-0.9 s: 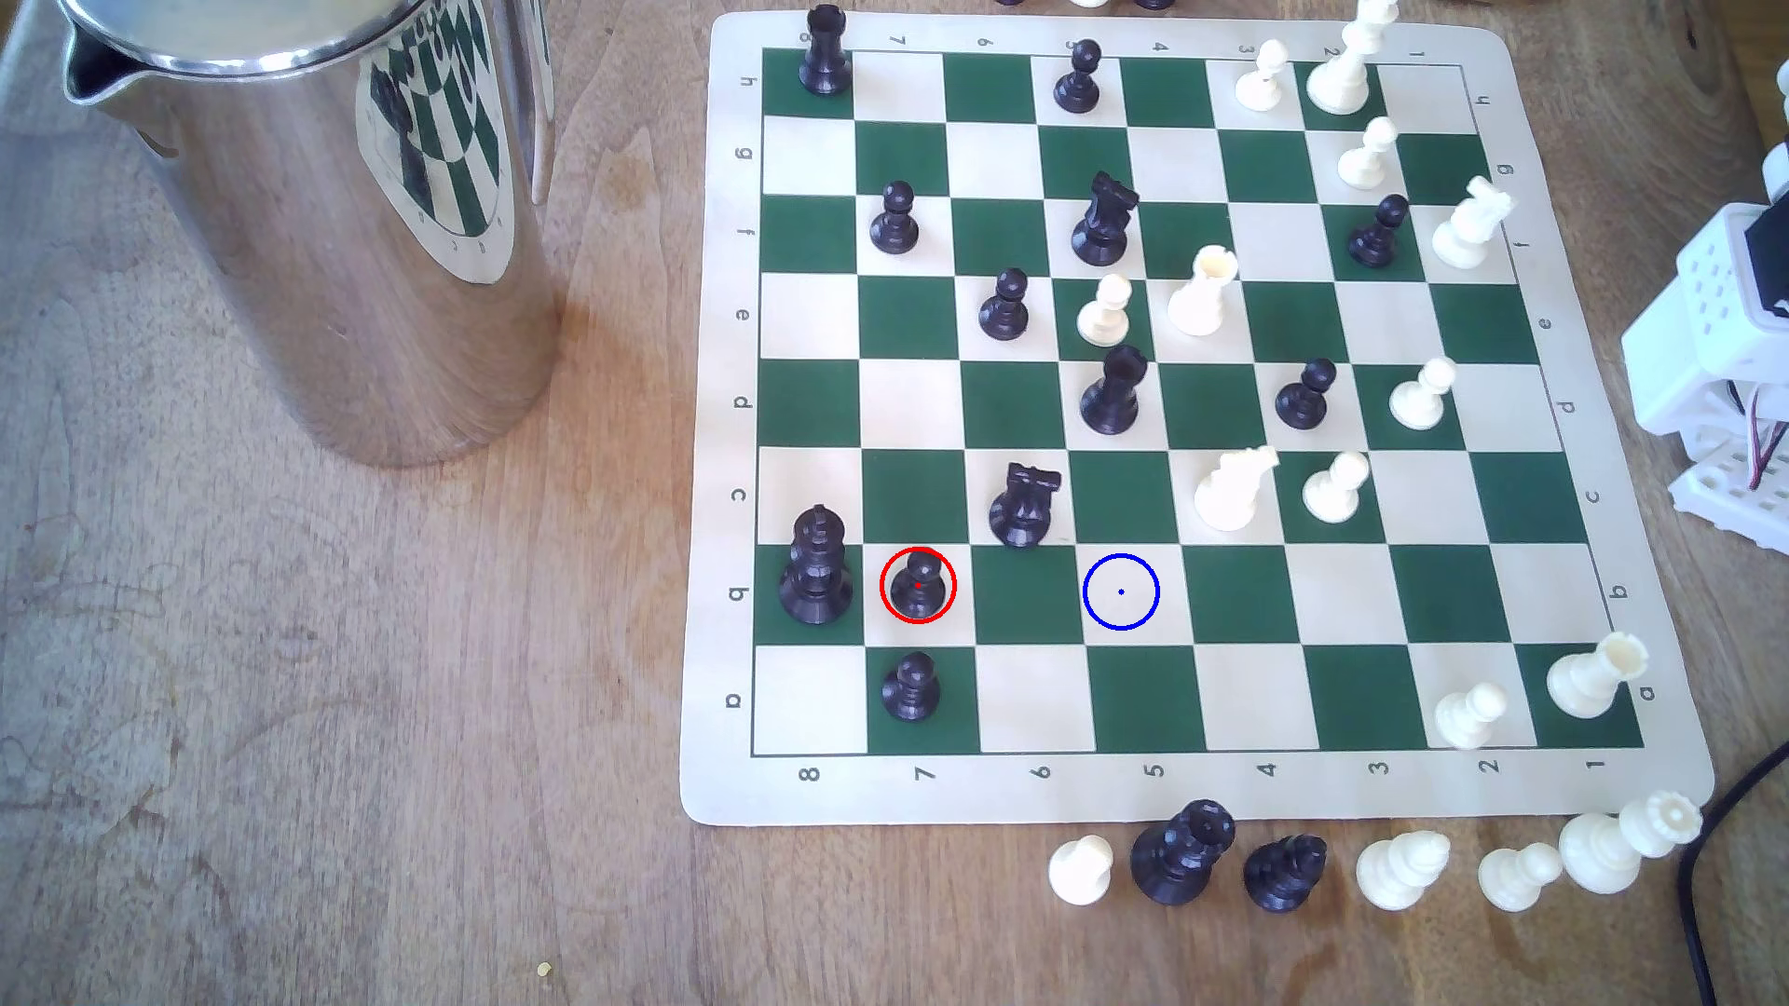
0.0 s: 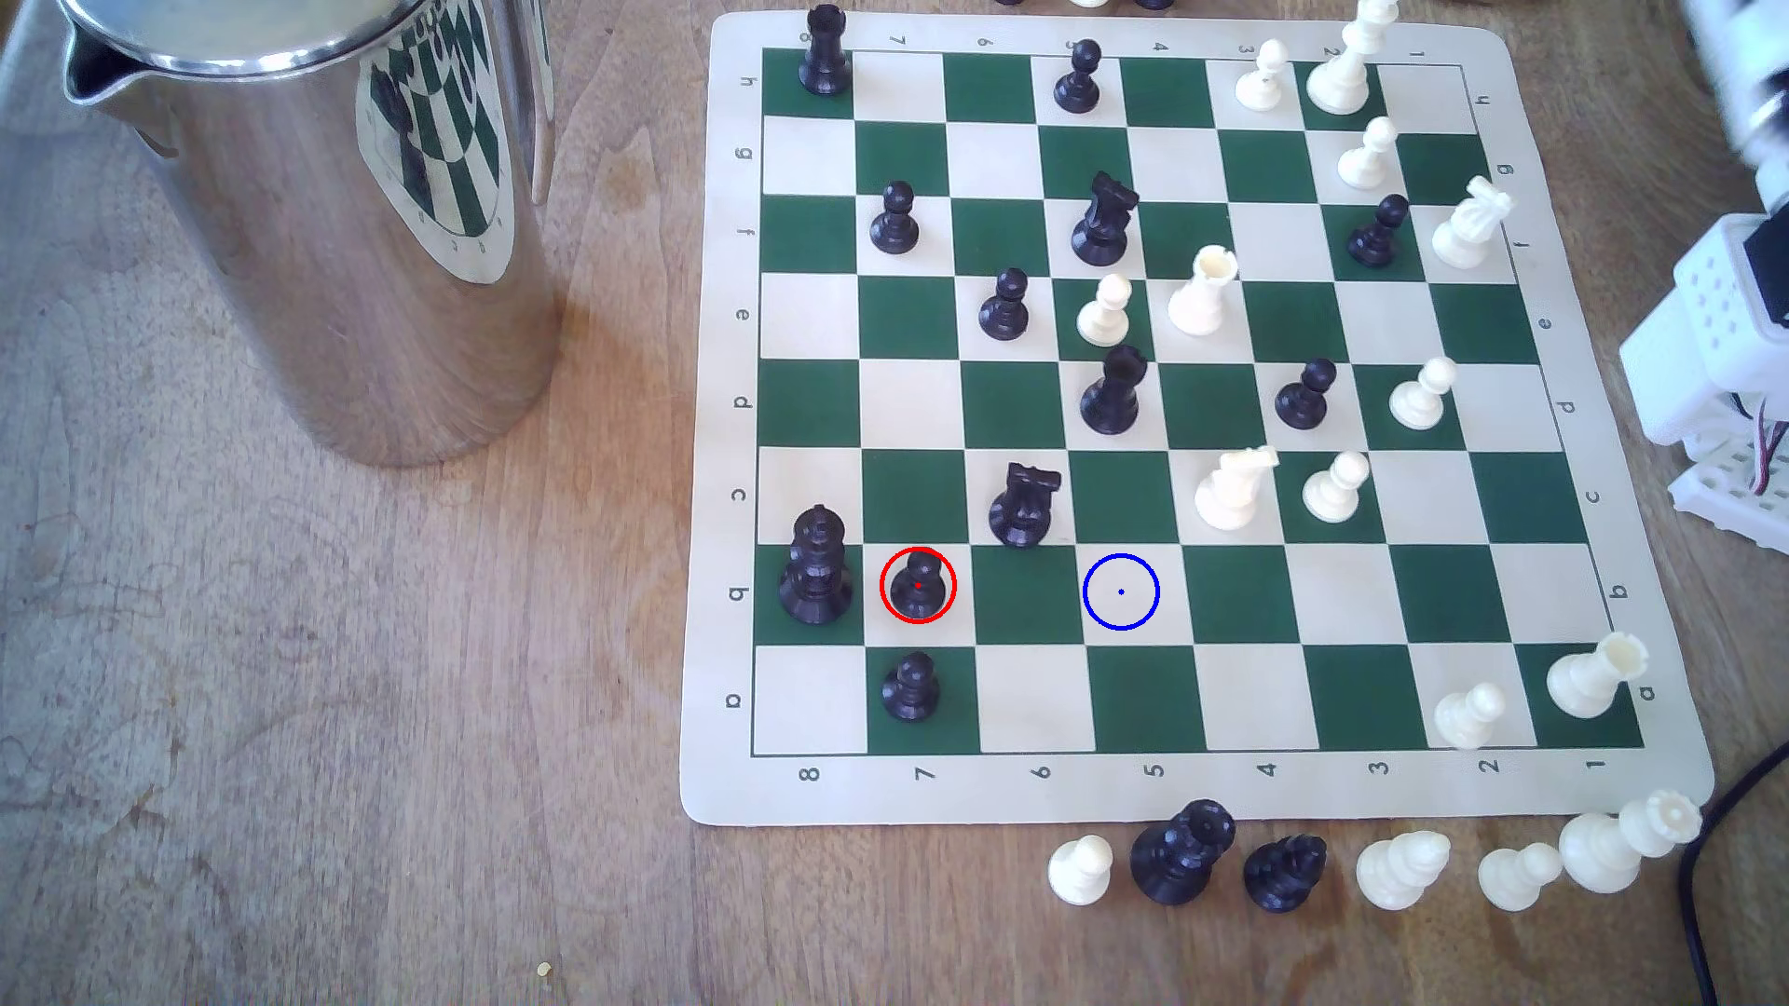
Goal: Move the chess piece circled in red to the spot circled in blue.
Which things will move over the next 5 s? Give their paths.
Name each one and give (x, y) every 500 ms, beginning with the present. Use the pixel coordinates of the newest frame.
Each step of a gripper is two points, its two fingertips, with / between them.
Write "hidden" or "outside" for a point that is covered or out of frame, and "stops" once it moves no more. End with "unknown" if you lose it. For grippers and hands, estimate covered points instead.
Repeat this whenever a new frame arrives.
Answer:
black pawn: (917, 584) (917, 584) (917, 584) (917, 584) (917, 584) (917, 584) (917, 584) (917, 584) (922, 579) (945, 567) (992, 548)
gripper: outside (1155, 275)/(1155, 274) (980, 388)/(973, 369) (897, 492)/(894, 463) (870, 560)/(874, 527) (852, 600)/(857, 558) (850, 605)/(856, 562) (854, 615)/(859, 575) (837, 610)/(839, 595) (863, 602)/(865, 587) (880, 581)/(881, 564)

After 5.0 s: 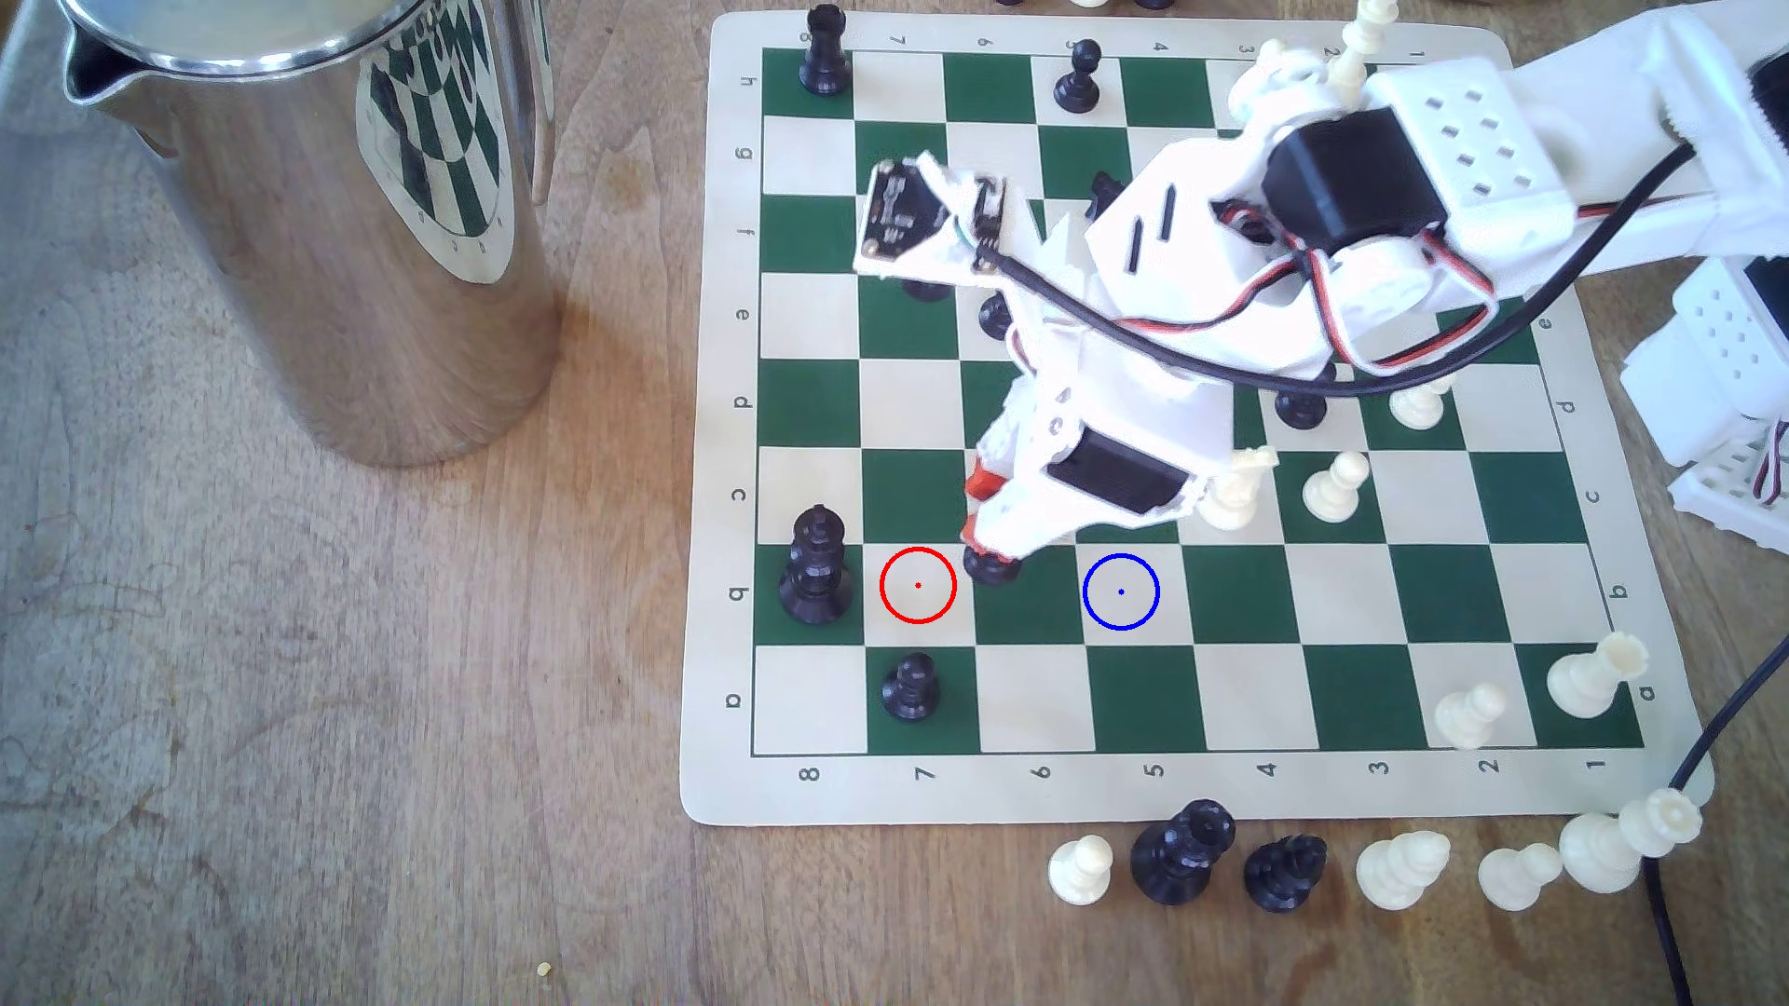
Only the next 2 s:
black pawn: (992, 548) (1110, 520) (1124, 536) (1140, 581) (1146, 590)
gripper: (880, 581)/(881, 564) (997, 548)/(998, 532) (1021, 562)/(1022, 546) (1050, 609)/(1050, 593) (1061, 618)/(1060, 602)

